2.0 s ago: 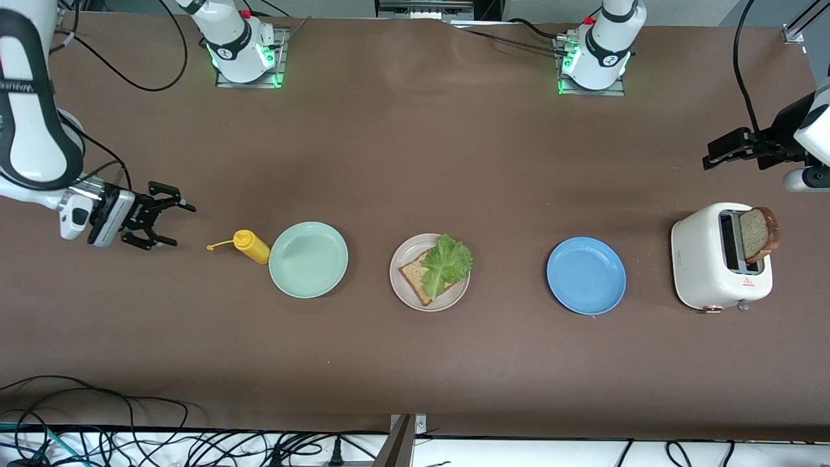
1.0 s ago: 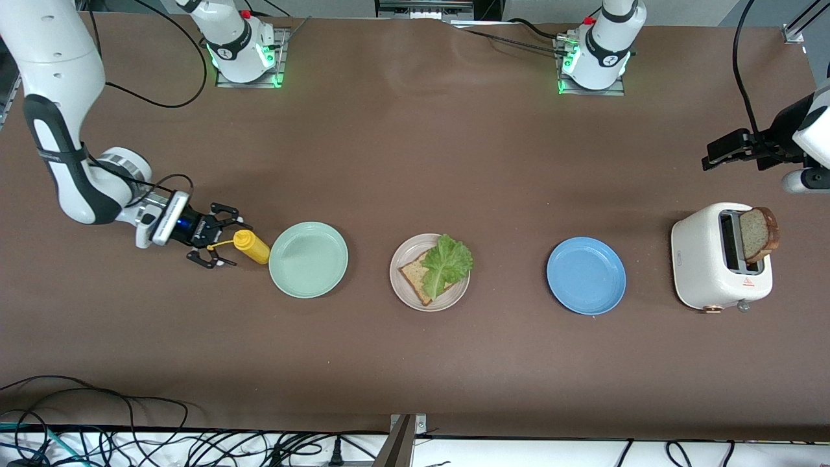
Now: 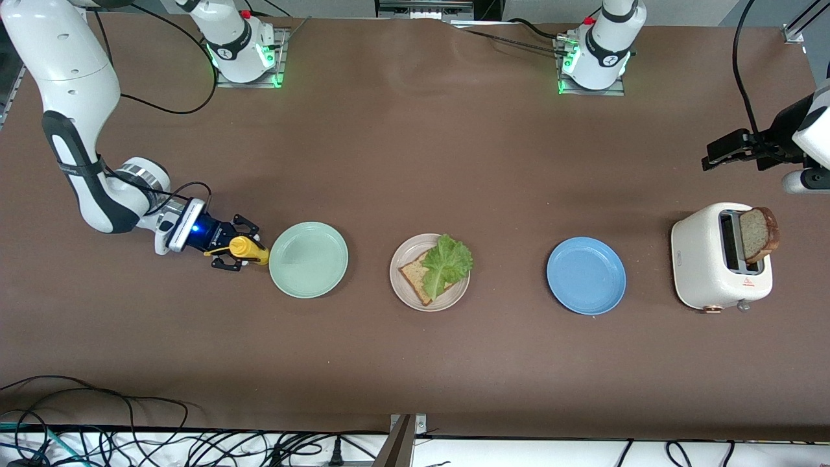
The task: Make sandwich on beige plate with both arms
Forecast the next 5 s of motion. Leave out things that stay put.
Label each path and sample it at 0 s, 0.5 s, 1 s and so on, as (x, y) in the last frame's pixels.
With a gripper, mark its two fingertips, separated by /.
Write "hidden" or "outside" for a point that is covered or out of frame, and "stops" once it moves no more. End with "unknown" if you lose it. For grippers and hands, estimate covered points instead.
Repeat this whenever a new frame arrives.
yellow mustard bottle: (249, 250) (237, 254) (219, 265) (214, 280) (242, 290) (276, 294) (308, 296) (326, 277) (344, 257) (349, 250) (338, 257)
robot's left gripper: (705, 165)/(756, 165) (705, 165)/(756, 165) (705, 165)/(756, 165) (705, 165)/(756, 165) (703, 165)/(753, 165) (704, 167)/(754, 167) (724, 172)/(773, 170) (743, 181)/(791, 179) (769, 192)/(818, 192) (779, 216)/(827, 218) (769, 225)/(815, 229)
robot's right gripper: (261, 261)/(267, 249) (256, 263)/(258, 258) (240, 267)/(241, 265) (233, 285)/(234, 283) (262, 298)/(264, 296) (288, 299)/(290, 298) (306, 300)/(308, 298) (319, 283)/(321, 281) (345, 265)/(346, 263) (353, 261)/(354, 259) (345, 271)/(346, 269)

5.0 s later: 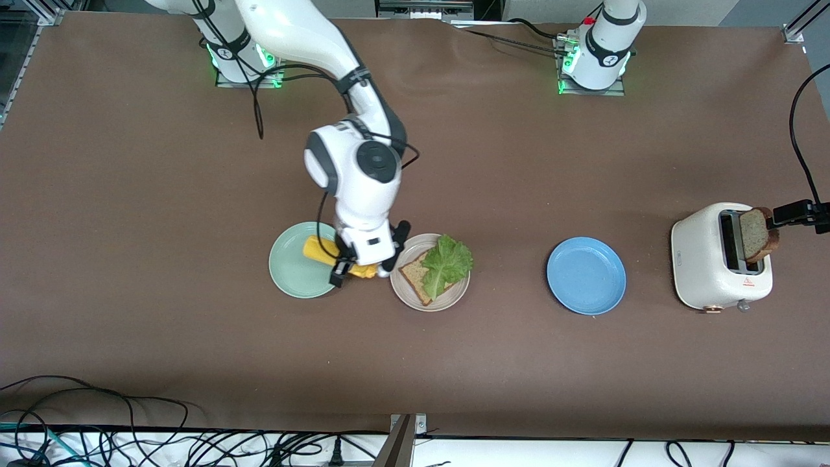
yellow mustard bottle: (337, 258) (306, 272) (255, 267) (212, 267) (205, 265) (221, 253) (234, 250) stops
dark-crusted bread slice: (759, 235) (759, 235) (759, 235) (759, 235) (759, 235) (759, 236) (760, 240) (759, 246) (741, 255) (682, 260) (611, 265)
robot's left gripper: (769, 225)/(815, 229) (762, 225)/(807, 230) (760, 227)/(805, 231) (754, 232)/(797, 236) (753, 235)/(773, 237) (758, 236)/(763, 236) (758, 240)/(762, 240) (768, 242)/(771, 242) (759, 250)/(762, 249) (700, 259)/(702, 257) (625, 257)/(627, 256)
robot's right gripper: (341, 272)/(342, 270) (306, 280)/(308, 278) (264, 273)/(266, 270) (225, 276)/(227, 273) (231, 272)/(232, 270) (245, 260)/(246, 258) (260, 252)/(261, 249) (257, 249)/(257, 247) (255, 251)/(255, 248) (255, 257)/(257, 245) (241, 270)/(250, 235)

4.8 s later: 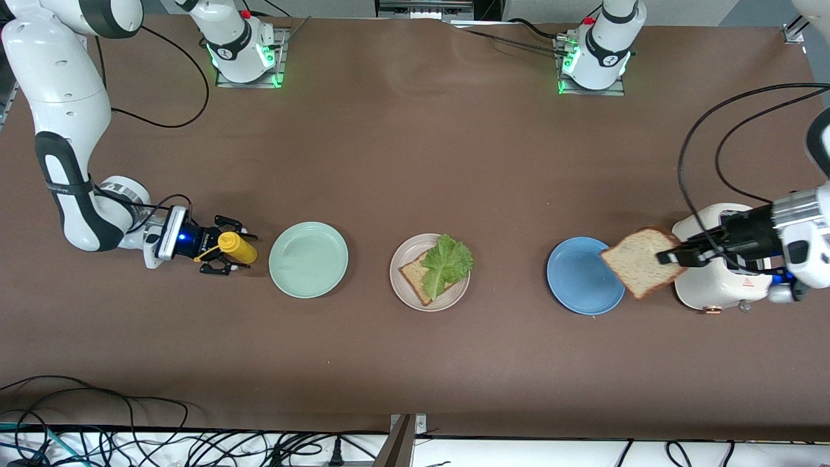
dark-crusted bread slice: (643, 262) (578, 268) (520, 285) (464, 297) (437, 294) (424, 283) (425, 275) (429, 268) stops
green lettuce leaf: (445, 265) (445, 265) (445, 265) (445, 265) (445, 265) (445, 265) (446, 259) (448, 252) stops
robot's left gripper: (659, 258)/(660, 256) (592, 264)/(593, 263) (529, 284)/(531, 283) (476, 292)/(477, 290) (442, 290)/(443, 288) (428, 279)/(430, 277) (431, 272)/(432, 270) (437, 261)/(439, 259) (434, 263)/(447, 253) (447, 267)/(469, 255) (480, 273)/(505, 262)
robot's right gripper: (250, 264)/(256, 239) (228, 270)/(237, 236) (207, 264)/(216, 229) (170, 263)/(184, 229) (144, 257)/(161, 225) (121, 249)/(146, 226) (88, 211)/(123, 195) (84, 179)/(126, 178) (85, 154)/(130, 160) (74, 145)/(120, 154) (68, 147)/(116, 155)

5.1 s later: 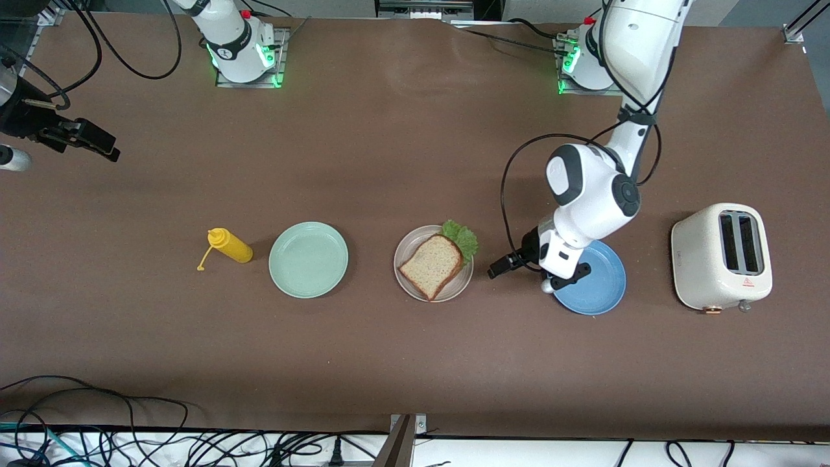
robot's left gripper: (490, 274)/(516, 263) (539, 275)/(568, 265) (598, 272)/(633, 265) (636, 262)/(673, 259) (655, 228)/(695, 225) (668, 200)/(711, 199) (666, 171)/(711, 174) (682, 146)/(731, 150) (701, 134)/(752, 137) (723, 126)/(779, 129) (724, 118)/(781, 123)

